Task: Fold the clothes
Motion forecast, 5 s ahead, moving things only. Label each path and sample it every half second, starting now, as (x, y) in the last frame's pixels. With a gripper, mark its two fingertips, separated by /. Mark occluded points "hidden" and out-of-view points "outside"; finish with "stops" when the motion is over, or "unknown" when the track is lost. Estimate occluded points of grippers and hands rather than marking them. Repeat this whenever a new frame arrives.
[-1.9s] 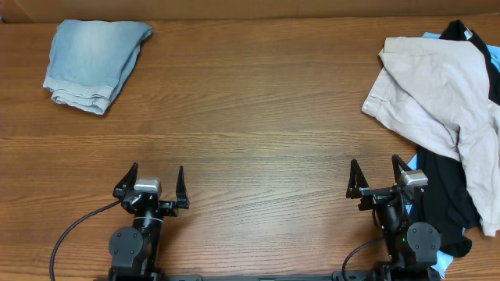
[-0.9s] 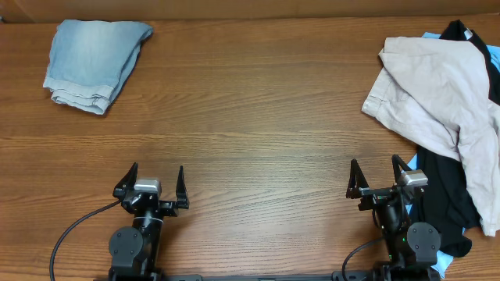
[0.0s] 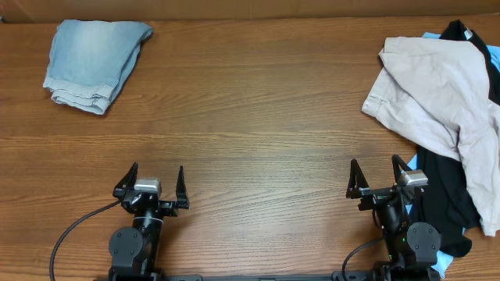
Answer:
beige shorts: (447, 105) (447, 105) (447, 105) (447, 105) (447, 105) (447, 105) (447, 105) (447, 105) (442, 107) (418, 115) (316, 131)
robot's left gripper: (138, 164)/(180, 167) (138, 164)/(180, 167) (128, 159)/(173, 160) (118, 111)/(169, 117) (152, 78)/(192, 86) (168, 100)/(202, 105) (176, 105)/(209, 109) (177, 105)/(209, 109) (179, 105)/(207, 108) (156, 59)/(185, 60) (115, 45)/(149, 43)
robot's right gripper: (353, 161)/(392, 156) (354, 160)/(394, 155) (361, 155)/(405, 149) (386, 117)/(439, 113) (369, 72)/(414, 74) (371, 87)/(410, 91) (349, 107)/(378, 108) (359, 108)/(388, 110) (371, 113)/(379, 113) (361, 84)/(362, 84) (242, 97)/(244, 96)

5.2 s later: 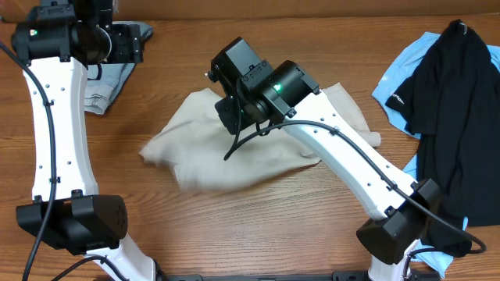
beige shorts: (255, 139) (248, 158) (248, 158) (248, 158) (248, 158) (248, 158) (228, 127) (236, 102) (242, 94) (235, 103) (238, 105)
robot's left gripper: (107, 49)/(142, 47) (115, 61)/(150, 60) (117, 77)/(151, 73) (172, 120)/(196, 119) (171, 108)/(198, 111) (192, 112)/(193, 112) (179, 49)/(179, 49) (205, 37)/(206, 37) (273, 104)/(273, 104) (276, 136)/(313, 149) (198, 36)/(236, 40)
robot's right gripper: (225, 119)/(240, 111) (248, 129)/(274, 119) (235, 156)/(258, 143) (286, 113)/(311, 113) (298, 105)/(324, 107) (299, 102)/(327, 104) (305, 91)/(328, 94) (317, 84)/(340, 90) (356, 83)/(377, 94) (366, 81)/(389, 94) (349, 81)/(373, 91)

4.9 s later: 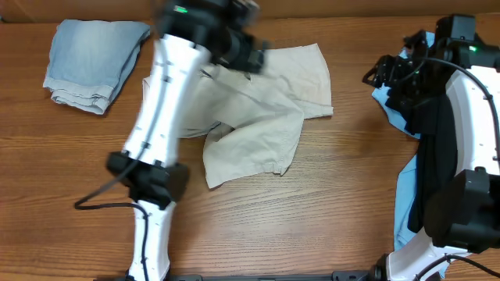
beige shorts: (238, 105) (238, 105) (238, 105) (238, 105) (238, 105) (238, 105) (240, 105) (243, 106) (245, 105) stops
robot's left gripper: (216, 52)/(255, 57) (182, 42)/(215, 47) (195, 54)/(218, 59) (208, 55)/(208, 55) (195, 1)/(195, 1) (183, 4)/(208, 11) (182, 20)/(213, 26) (183, 31)/(214, 37) (185, 30)/(216, 38) (196, 51)/(223, 56) (213, 58)/(213, 58)
robot's right gripper: (359, 81)/(383, 92) (314, 89)/(340, 93) (313, 91)/(340, 94) (309, 106)/(336, 109) (276, 145)/(300, 140) (277, 147)/(294, 143) (273, 144)/(289, 140) (289, 148)/(289, 148) (301, 135)/(301, 135) stops

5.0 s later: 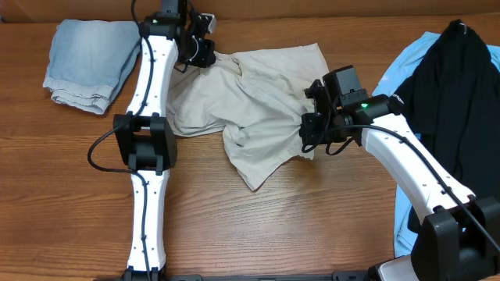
beige shorts: (248, 105) (244, 68) (244, 51) (255, 64) (270, 69) (298, 30) (287, 55) (269, 95) (273, 115) (267, 139) (262, 153)
robot's left gripper: (213, 58)/(213, 58) (192, 19)/(192, 19) outside outside outside outside (188, 2)/(188, 2) (190, 50)/(190, 50) (196, 68)/(196, 68) (190, 143)/(207, 144) (187, 130)/(225, 138)
robot's right gripper: (302, 134)/(302, 134) (316, 98)/(316, 98) (376, 36)/(376, 36) (455, 41)/(455, 41) outside outside (389, 30)/(389, 30) (371, 72)/(371, 73) (385, 104)/(385, 104) (370, 170)/(396, 181) (371, 145)/(399, 156)

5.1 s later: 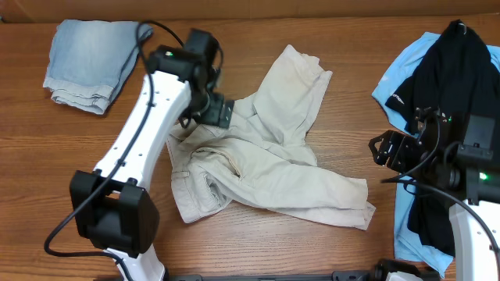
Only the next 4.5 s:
beige shorts: (261, 156) (261, 156) (256, 141) (252, 125) (247, 109) (247, 109) (247, 109) (247, 103) (254, 111) (255, 128)
robot's left gripper: (184, 115)/(223, 121) (199, 111)/(229, 120) (219, 110)/(219, 110) (205, 28)/(217, 33) (175, 38)/(213, 45) (160, 71)/(191, 73) (173, 92)/(192, 92) (185, 64)/(186, 64) (236, 94)/(236, 94) (201, 135)/(201, 135)
robot's right gripper: (370, 143)/(398, 154) (368, 138)/(394, 148) (347, 115)/(369, 119) (343, 106)/(364, 111) (343, 112)/(364, 117) (340, 123)/(361, 129) (339, 126)/(360, 132) (339, 125)/(360, 132) (346, 127)/(365, 135) (327, 150)/(348, 156)

